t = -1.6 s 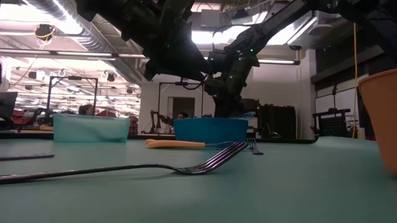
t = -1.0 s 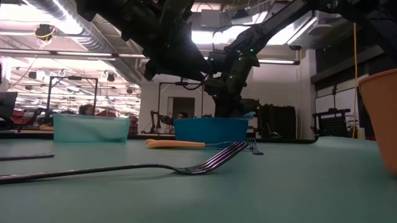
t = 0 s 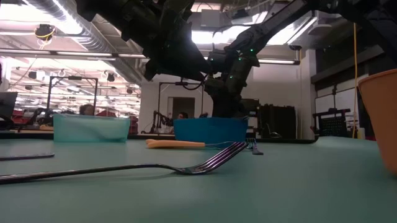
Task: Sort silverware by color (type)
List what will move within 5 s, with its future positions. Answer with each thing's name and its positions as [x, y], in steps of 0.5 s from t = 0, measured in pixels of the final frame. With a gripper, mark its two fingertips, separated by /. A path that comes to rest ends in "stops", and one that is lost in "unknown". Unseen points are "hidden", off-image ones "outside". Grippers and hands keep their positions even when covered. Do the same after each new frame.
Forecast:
robot's left gripper: [204, 78]/[209, 72] [203, 79]/[209, 72] [201, 83]/[206, 76] [197, 87]/[201, 81] [188, 76]/[191, 65] [172, 56]/[174, 39] [177, 101]/[180, 86] [161, 156]/[162, 152] [135, 171]/[131, 172] [134, 172]/[129, 175] [132, 174]/[132, 174]
robot's right gripper: [213, 123]/[218, 127] [213, 114]/[218, 118] [233, 75]/[236, 79] [257, 29]/[255, 35] [279, 7]/[276, 13] outside/[280, 6] stops

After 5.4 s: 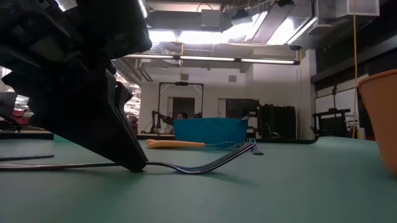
iridescent purple fork: [134, 164] [165, 147] [184, 100] [169, 74] [145, 66] [132, 76] [118, 85] [101, 88] [94, 89] [92, 91] [91, 98]
robot's left gripper: [139, 169]/[139, 169] [176, 144]/[176, 144] [203, 98]/[204, 98] [184, 74]/[185, 74] [154, 67]/[155, 67] [133, 77]/[133, 77] [121, 87]/[121, 87] [105, 91]/[105, 91] [97, 93]/[97, 93] [97, 94]/[96, 94] [94, 104]/[94, 104]
robot's right gripper: outside/[280, 6] [291, 3]/[287, 9] [306, 37]/[304, 43] [302, 58]/[301, 64] [299, 60]/[298, 67] stops

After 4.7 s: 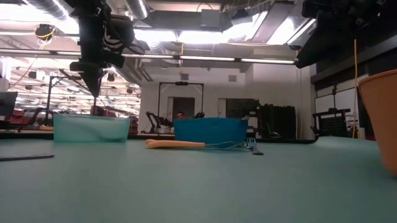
iridescent purple fork: [92, 92] [90, 101] [88, 110] [88, 119] [88, 127] stops
robot's left gripper: [96, 97]/[96, 97] [93, 108]/[92, 108] [89, 116]/[89, 116] [87, 118]/[87, 118] [89, 118]/[88, 118] [91, 118]/[90, 118] [92, 114]/[91, 115] [103, 103]/[102, 104] [110, 100]/[109, 101] [128, 93]/[127, 93] [151, 71]/[151, 70]

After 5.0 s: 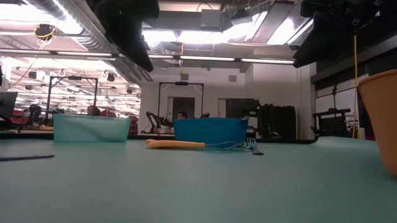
silver fork: [254, 147] [254, 147] [254, 147] [254, 147] [254, 147] [254, 147] [256, 148] [261, 148] [266, 148] [269, 149] [271, 149]
robot's left gripper: [151, 71]/[151, 70] [152, 46]/[151, 43] [143, 35]/[140, 31] [141, 33]/[139, 29] [142, 34]/[140, 30] [144, 35]/[142, 31] [144, 35]/[142, 31] [144, 35]/[142, 31] [147, 37]/[145, 34] stops
robot's right gripper: [295, 59]/[295, 66] [273, 63]/[275, 70] [251, 71]/[256, 77] [250, 89]/[258, 95] [248, 125]/[258, 129] [252, 144]/[261, 146] [252, 149]/[262, 151] [260, 150]/[270, 151] [265, 151]/[274, 151] [266, 156]/[275, 155] [269, 155]/[272, 155]

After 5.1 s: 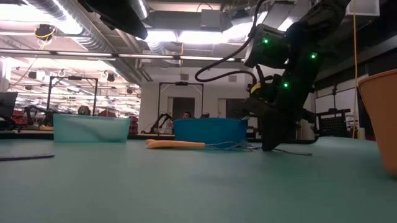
silver fork: [273, 149] [288, 136] [303, 123] [266, 80] [233, 80] [217, 107] [214, 121] [212, 125] hidden hidden hidden
robot's left gripper: [147, 37]/[146, 34] [147, 37]/[146, 34] [148, 37]/[147, 34] [148, 37]/[147, 34] [148, 37]/[147, 34] [147, 38]/[146, 35] [146, 39]/[145, 37] [146, 39]/[145, 37] [146, 39]/[145, 37] [126, 34]/[124, 27] [70, 19]/[69, 8]
robot's right gripper: [270, 155]/[272, 155] [280, 149]/[280, 149] [299, 127]/[299, 127] [257, 71]/[257, 71] [222, 75]/[222, 75] [212, 113]/[212, 113] [210, 120]/[210, 120] [207, 122]/[207, 122] [208, 131]/[210, 131] [207, 126]/[209, 126] [215, 89]/[217, 90]

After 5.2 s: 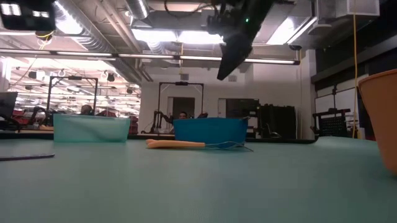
iridescent purple fork: [12, 159] [12, 159] [12, 159] [12, 159] [13, 159] [24, 152] [60, 115] [113, 88] [171, 76] [193, 61] [205, 53]
robot's left gripper: [45, 7]/outside outside outside outside outside outside [15, 123]/[15, 122] [133, 80]/[133, 79] [177, 79]/[177, 79] [193, 62]/[193, 62] [213, 52]/[213, 52]
robot's right gripper: [219, 80]/[221, 80] [217, 56]/[215, 58] [213, 36]/[211, 40] [211, 35]/[209, 38] [211, 35]/[209, 38] [219, 40]/[216, 43] [251, 27]/[247, 31] [263, 14]/[256, 19] [245, 33]/[242, 37] [240, 29]/[240, 37] [234, 22]/[235, 31]

